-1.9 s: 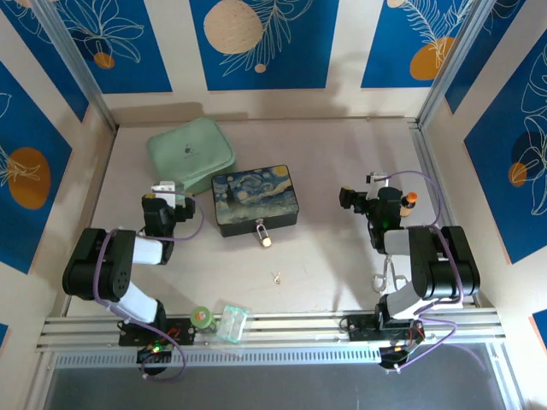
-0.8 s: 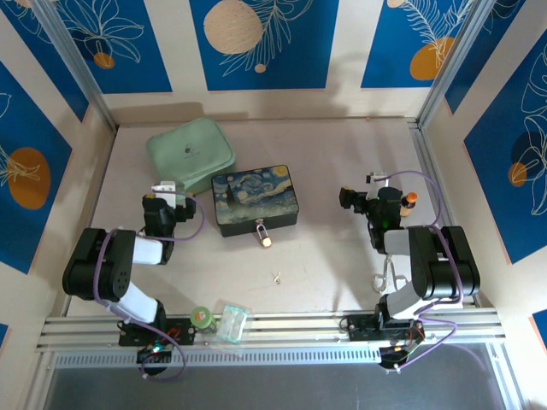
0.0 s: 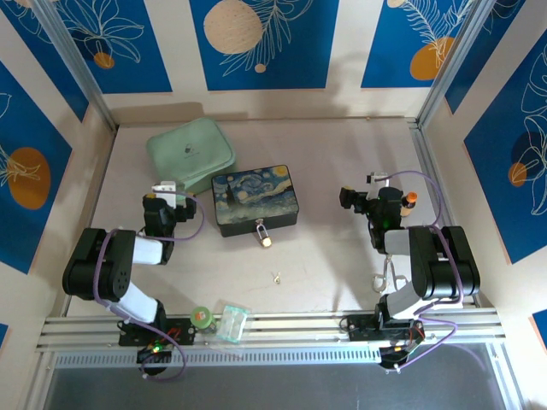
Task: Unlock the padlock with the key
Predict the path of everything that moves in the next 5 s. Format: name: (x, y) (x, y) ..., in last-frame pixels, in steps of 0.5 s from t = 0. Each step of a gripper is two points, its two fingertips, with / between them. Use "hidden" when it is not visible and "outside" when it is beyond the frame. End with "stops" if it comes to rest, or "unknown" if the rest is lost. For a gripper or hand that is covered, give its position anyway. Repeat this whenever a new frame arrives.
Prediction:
small key: (277, 278) (277, 278) (277, 278) (277, 278) (277, 278) hidden hidden hidden hidden (280, 267) (273, 258)
robot's left gripper: (158, 195)/(188, 195) (148, 186)/(179, 183) (179, 195)/(203, 183) (219, 234)/(244, 225) (227, 258)/(250, 250) (229, 257)/(251, 249) (231, 261)/(252, 254) (229, 263)/(248, 255) (230, 262)/(250, 255) (252, 260)/(266, 248) (264, 261)/(269, 241)
robot's right gripper: (348, 188)/(376, 188) (349, 183)/(378, 183) (330, 183)/(356, 186) (287, 243)/(307, 239) (282, 269)/(299, 263) (274, 277)/(286, 272) (275, 275)/(285, 272) (280, 277)/(287, 274) (284, 274)/(284, 274) (288, 262)/(288, 262) (280, 252)/(280, 252)

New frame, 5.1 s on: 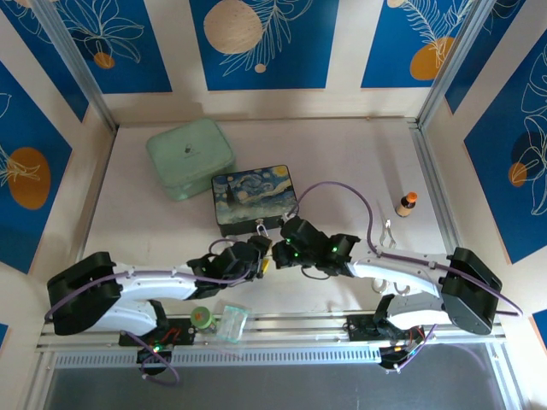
small key: (271, 256) (268, 255) (267, 235) (263, 230) (261, 230) (265, 235) (272, 242) (271, 244) (266, 243) (267, 241) (270, 238)
robot's left gripper: (267, 258)/(270, 243) (266, 250)/(266, 250) (259, 229)/(259, 228) (264, 216)/(264, 216) (262, 216)/(262, 216) (257, 222)/(259, 220) (244, 230)/(260, 223) (249, 236)/(264, 231) (258, 239)/(266, 233) (257, 236)/(259, 233) (255, 235)/(255, 235)
robot's right gripper: (276, 251)/(277, 251) (272, 251)/(273, 251) (273, 234)/(281, 233) (264, 232)/(265, 230) (263, 230)/(263, 230) (269, 234)/(269, 234) (276, 242)/(276, 242) (276, 245)/(276, 245) (269, 243)/(269, 243) (263, 244)/(263, 244) (261, 246)/(262, 246)

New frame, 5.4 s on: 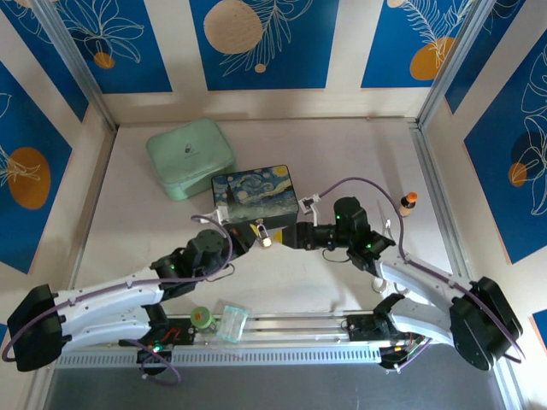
small key: (273, 237) (270, 238) (267, 239) (267, 241) (267, 243) (261, 246) (256, 250) (252, 251) (254, 236) (255, 227) (257, 228)
robot's left gripper: (255, 228)/(255, 228) (265, 227)/(265, 227) (265, 225)/(265, 225) (266, 225)/(266, 225) (261, 227)/(267, 226) (252, 246)/(261, 235) (253, 246)/(257, 239) (252, 248)/(252, 248) (252, 228)/(252, 227) (250, 214)/(250, 214) (255, 217)/(255, 217)
robot's right gripper: (275, 236)/(281, 236) (268, 244)/(271, 243) (270, 239)/(270, 239) (269, 240)/(270, 240) (270, 243)/(270, 243) (270, 243)/(270, 243) (262, 251)/(262, 251) (256, 257)/(263, 247) (261, 235)/(269, 232) (256, 229)/(258, 228) (258, 228)/(258, 228)

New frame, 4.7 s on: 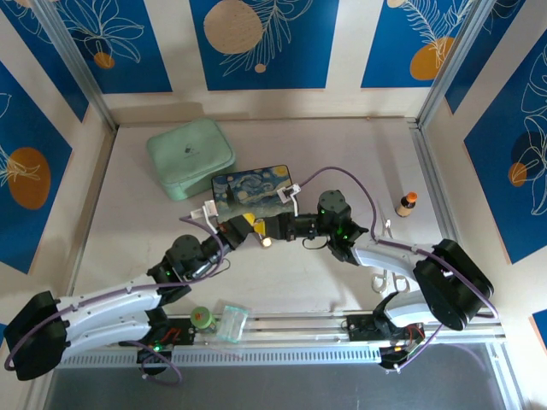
small key: (255, 226) (258, 229) (269, 235) (287, 237) (289, 239) (288, 241) (285, 244) (278, 248) (273, 247) stops
robot's left gripper: (252, 215)/(252, 215) (255, 218)/(257, 216) (232, 233)/(250, 219) (245, 239)/(266, 231) (257, 241)/(270, 236) (259, 243)/(267, 240) stops
robot's right gripper: (256, 226)/(257, 226) (261, 229)/(261, 229) (271, 236)/(271, 236) (293, 236)/(293, 236) (298, 240)/(298, 240) (296, 245)/(296, 245) (291, 248)/(291, 248) (283, 251)/(283, 251) (278, 249)/(278, 249) (275, 250)/(275, 250) (273, 248)/(273, 248)

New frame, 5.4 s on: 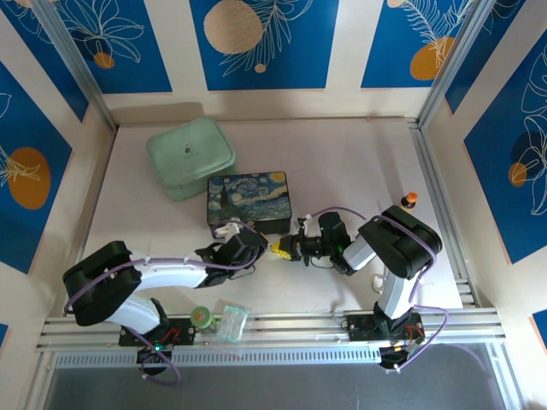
small key: (271, 246) (270, 243) (271, 242) (271, 242) (270, 242) (271, 242) (272, 240) (278, 244) (275, 248) (270, 252) (265, 255)
robot's left gripper: (263, 241)/(264, 240) (265, 239)/(266, 238) (268, 239)/(269, 238) (267, 239)/(268, 238) (266, 240)/(267, 239) (266, 239)/(267, 238) (267, 236)/(268, 235) (271, 240)/(272, 239) (273, 244)/(273, 243) (262, 250)/(263, 249) (258, 251)/(259, 250)
robot's right gripper: (273, 248)/(273, 248) (272, 244)/(272, 244) (273, 242)/(273, 242) (272, 242)/(272, 242) (271, 242)/(272, 243) (272, 242)/(272, 242) (273, 239)/(273, 239) (280, 237)/(283, 245) (293, 233)/(313, 241) (289, 247)/(310, 233) (270, 263)/(279, 246)

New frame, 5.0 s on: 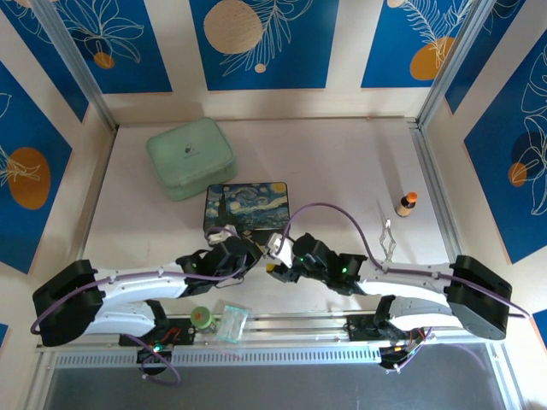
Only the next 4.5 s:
small key: (265, 255) hidden hidden (262, 256) hidden hidden hidden (261, 251) (262, 253) (251, 267)
robot's left gripper: (258, 251)/(259, 250) (257, 252)/(258, 251) (257, 252)/(258, 251) (256, 253)/(257, 252) (255, 252)/(256, 251) (255, 251)/(255, 250) (255, 249)/(256, 248) (257, 247)/(258, 246) (255, 249)/(256, 248) (245, 260)/(246, 259)
robot's right gripper: (270, 263)/(279, 246) (266, 259)/(270, 249) (265, 257)/(271, 244) (264, 261)/(272, 244) (270, 261)/(276, 247) (262, 256)/(266, 248) (264, 252)/(265, 251) (266, 251)/(267, 250) (271, 253)/(279, 244) (272, 214)/(296, 207)

